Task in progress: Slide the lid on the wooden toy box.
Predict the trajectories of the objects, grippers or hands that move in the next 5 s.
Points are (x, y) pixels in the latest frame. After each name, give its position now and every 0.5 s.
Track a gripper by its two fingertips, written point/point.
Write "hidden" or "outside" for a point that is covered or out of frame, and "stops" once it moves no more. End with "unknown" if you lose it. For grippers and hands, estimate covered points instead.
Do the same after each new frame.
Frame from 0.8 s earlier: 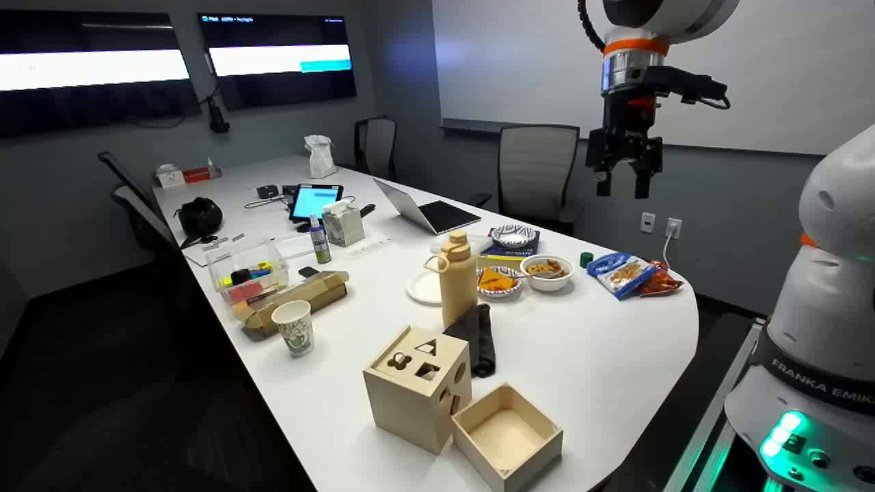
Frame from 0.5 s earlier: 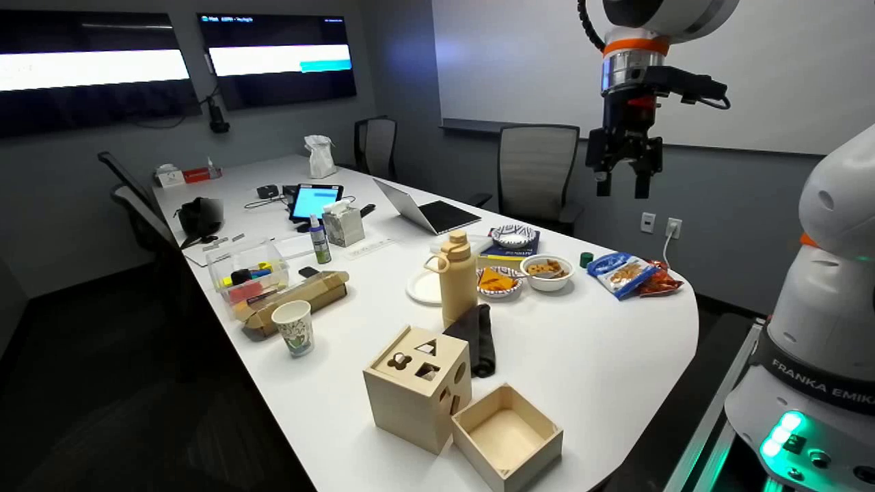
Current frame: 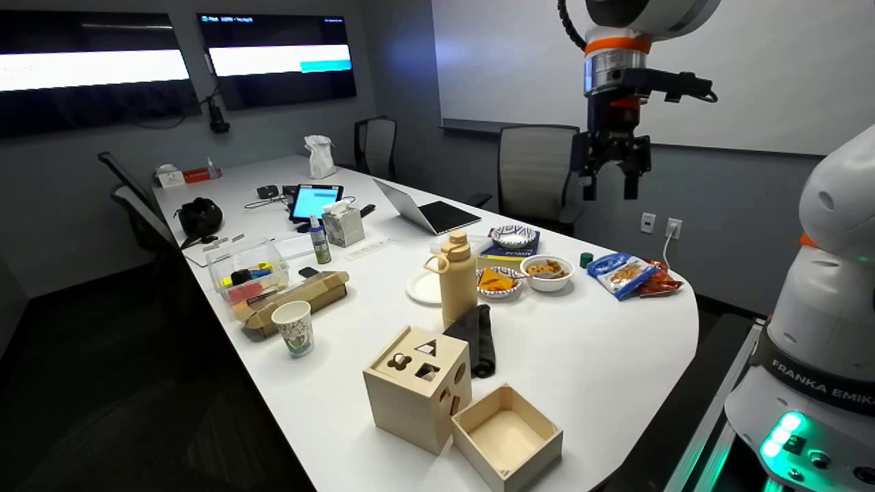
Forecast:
wooden lid with shape cutouts: (418, 358) (418, 358) (418, 358) (418, 358) (418, 358) (418, 358) (419, 357) (421, 355) (425, 351) (428, 347) (431, 343)
gripper: (629, 200)/(592, 202) (568, 218)/(522, 231) (515, 257)/(471, 281) (479, 278)/(446, 311) (458, 306)/(428, 342) (457, 322)/(429, 359) (460, 327)/(432, 364) (465, 330)/(438, 366) (467, 325)/(440, 361) (467, 323)/(440, 358) (470, 320)/(443, 354)

